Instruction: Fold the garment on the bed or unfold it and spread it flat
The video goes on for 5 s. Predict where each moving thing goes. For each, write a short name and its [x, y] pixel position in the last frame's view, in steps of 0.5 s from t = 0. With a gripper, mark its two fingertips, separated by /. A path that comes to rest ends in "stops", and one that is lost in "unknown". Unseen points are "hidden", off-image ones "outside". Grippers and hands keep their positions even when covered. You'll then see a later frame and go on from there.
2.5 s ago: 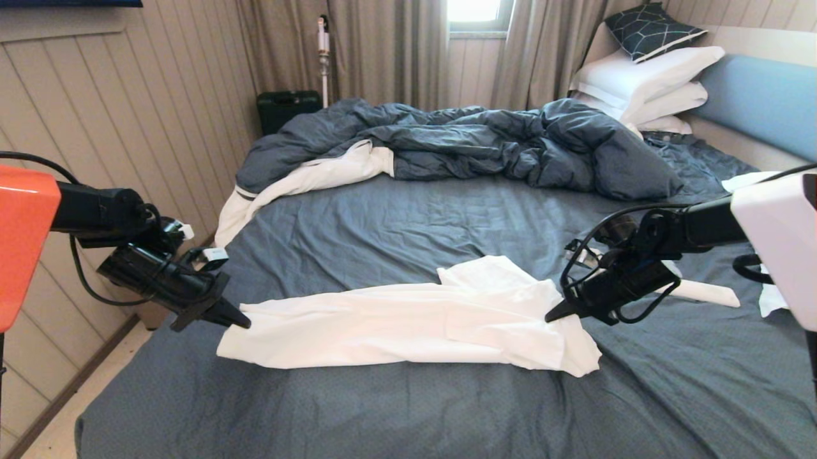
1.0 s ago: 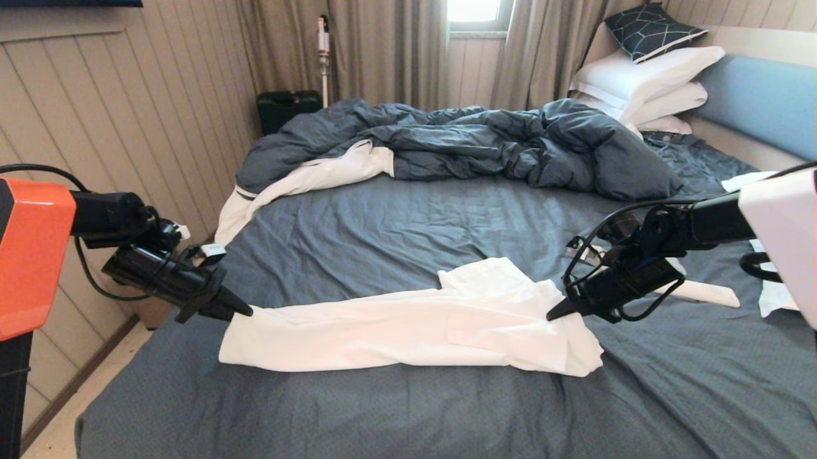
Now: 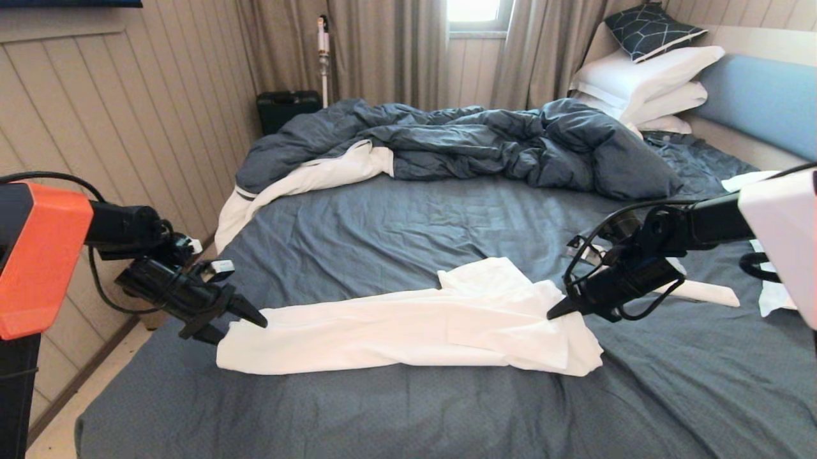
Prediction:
white T-shirt: [424, 326] [428, 326] [429, 326] [429, 326] [429, 326] [429, 327] [427, 331] [425, 344] [426, 356] [427, 360] [428, 363]
robot's left gripper: [231, 349]/[263, 328] [229, 346]/[264, 324] [216, 360]/[252, 341] [233, 359]/[270, 347] [241, 356]/[276, 347] [256, 357]/[258, 357] [250, 360]/[252, 359] [234, 370]/[237, 369] [228, 370]/[230, 369] [222, 361]/[224, 360] [231, 367]/[233, 366]
robot's right gripper: [549, 318]/[551, 319] [556, 321]/[558, 322] [556, 319]/[559, 320] [555, 317]/[558, 319] [557, 316]/[559, 317] [557, 318]/[560, 319] [558, 320]/[561, 321] [570, 333]/[573, 334] [578, 336]/[581, 338] [586, 329]/[589, 331] [579, 336]/[582, 338]

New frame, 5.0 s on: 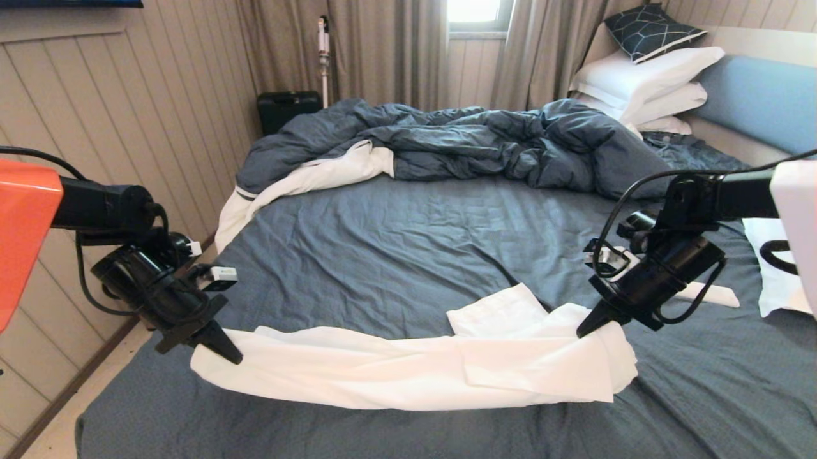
robot's left gripper: [231, 367]/[233, 366] [239, 364]/[241, 363] [221, 377]/[238, 367] [199, 361]/[229, 339] [181, 362]/[216, 329] [177, 367]/[216, 329] [181, 371]/[219, 330] [183, 373]/[220, 331] [192, 367]/[223, 324] stops
robot's right gripper: [579, 336]/[582, 338] [573, 338]/[576, 339] [565, 335]/[585, 345] [573, 314]/[608, 333] [590, 334]/[633, 357] [584, 377]/[628, 394] [559, 392]/[602, 402] [550, 394]/[595, 399] [542, 388]/[597, 389] [537, 385]/[585, 386] [565, 386]/[567, 386]

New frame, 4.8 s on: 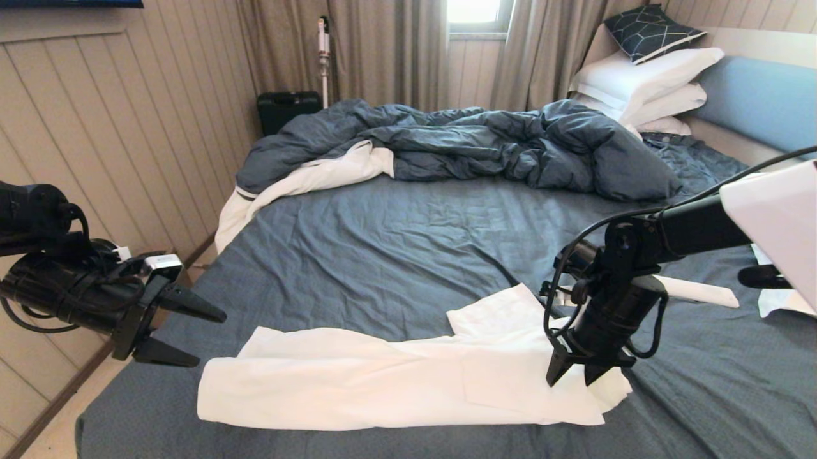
white T-shirt: [424, 374] [423, 373] [410, 363] [414, 366] [418, 369] [421, 371] [421, 371] [421, 371] [421, 371] [417, 368] [415, 366]
robot's right gripper: [550, 385]/[578, 385] [570, 386]/[572, 386] [567, 335]/[569, 336] [570, 357]/[572, 357] [557, 376]/[592, 376] [557, 394]/[610, 390] [554, 393]/[612, 384] [562, 386]/[596, 381] [578, 383]/[581, 383] [577, 345]/[579, 345] [579, 350]/[581, 350]

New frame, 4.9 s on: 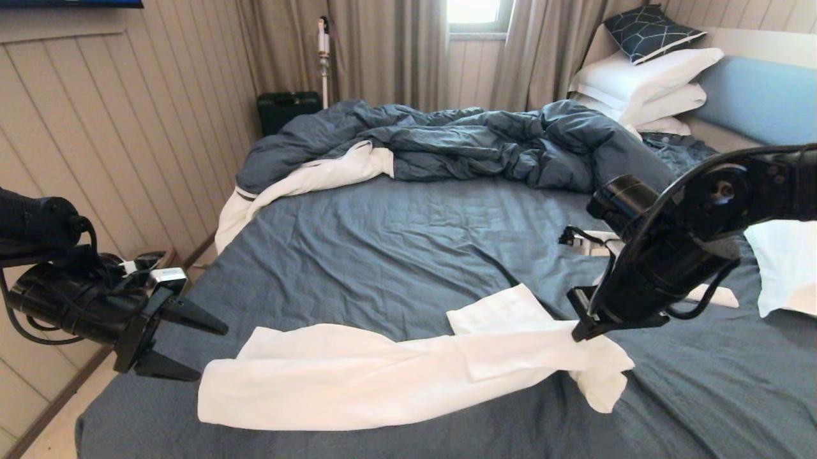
robot's left gripper: [192, 384]/[224, 338] [192, 385]/[223, 339] [192, 385]/[223, 339] [191, 385]/[222, 339] [189, 387]/[220, 341] [189, 388]/[220, 342] [190, 389]/[221, 343] [190, 392]/[221, 345] [201, 370]/[213, 349] [205, 360]/[206, 359] [206, 360]/[207, 359]
robot's right gripper: [577, 340]/[579, 340] [581, 369]/[583, 368] [567, 380]/[604, 375] [534, 355]/[586, 330] [483, 363]/[524, 318] [456, 381]/[494, 334] [466, 390]/[503, 339] [470, 353]/[510, 306] [476, 327]/[517, 283] [477, 378]/[516, 325] [515, 417]/[552, 357]

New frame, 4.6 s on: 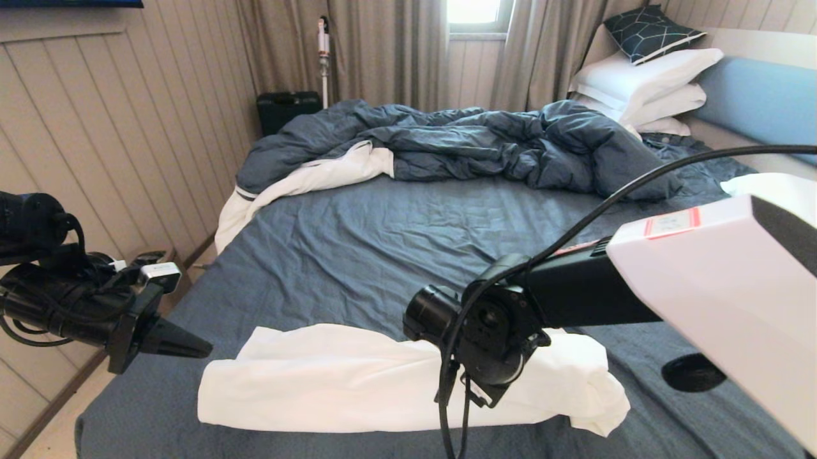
robot's right gripper: [487, 391]/[525, 336] [517, 418]/[555, 358] [511, 403]/[550, 349] [516, 383]/[556, 333] [529, 398]/[567, 346] [529, 407]/[565, 351] [516, 374]/[554, 324] [502, 336]/[541, 293] [491, 302]/[531, 265] [495, 302]/[535, 264] [509, 350]/[548, 301]

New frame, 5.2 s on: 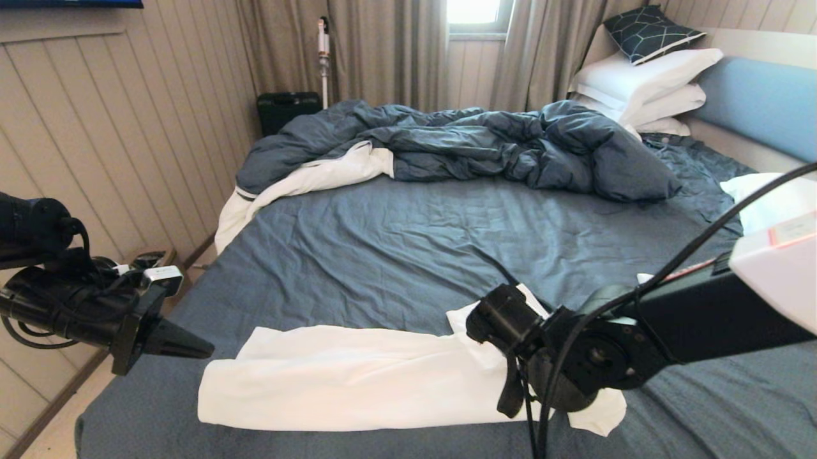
robot's left gripper: [208, 361]/[209, 360] [209, 361]/[209, 360] [209, 361]/[210, 360] [209, 361]/[210, 360] [210, 361]/[210, 360] [210, 361]/[210, 360] [210, 362]/[210, 361] [208, 355]/[208, 354] [188, 345]/[188, 344] [177, 350]/[178, 349] [163, 340]/[163, 339]
robot's right gripper: [530, 376]/[567, 322] [547, 404]/[584, 343] [527, 383]/[563, 329] [518, 347]/[555, 300] [508, 313]/[550, 272] [501, 292]/[542, 258] [505, 266]/[549, 238] [493, 244]/[546, 226] [545, 262]/[565, 264] [615, 303]/[617, 304] [659, 304]/[661, 305]

